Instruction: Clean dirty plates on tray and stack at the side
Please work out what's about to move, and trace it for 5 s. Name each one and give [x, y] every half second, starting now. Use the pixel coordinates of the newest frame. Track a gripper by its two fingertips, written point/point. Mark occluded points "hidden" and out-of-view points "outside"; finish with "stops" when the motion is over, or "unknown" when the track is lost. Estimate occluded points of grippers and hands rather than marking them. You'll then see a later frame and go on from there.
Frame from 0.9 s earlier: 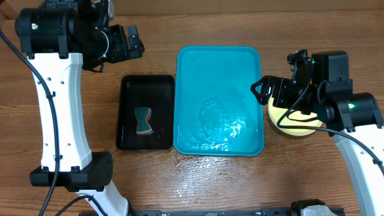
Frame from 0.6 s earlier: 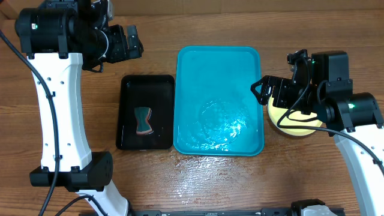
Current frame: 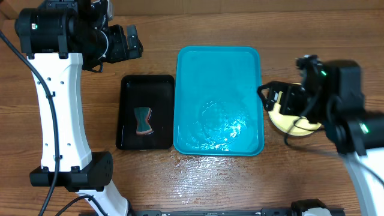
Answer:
robot's left gripper: [107, 58]/[141, 48] [107, 58]/[141, 48] [107, 58]/[140, 48] [107, 58]/[141, 48] [107, 58]/[140, 48] [106, 57]/[140, 48] [99, 13]/[144, 23] [99, 70]/[141, 81] [102, 112]/[138, 115] [107, 119]/[141, 122] [115, 125]/[147, 128]
robot's right gripper: [260, 90]/[289, 92] [283, 110]/[317, 107] [272, 126]/[303, 121] [270, 124]/[301, 119] stops

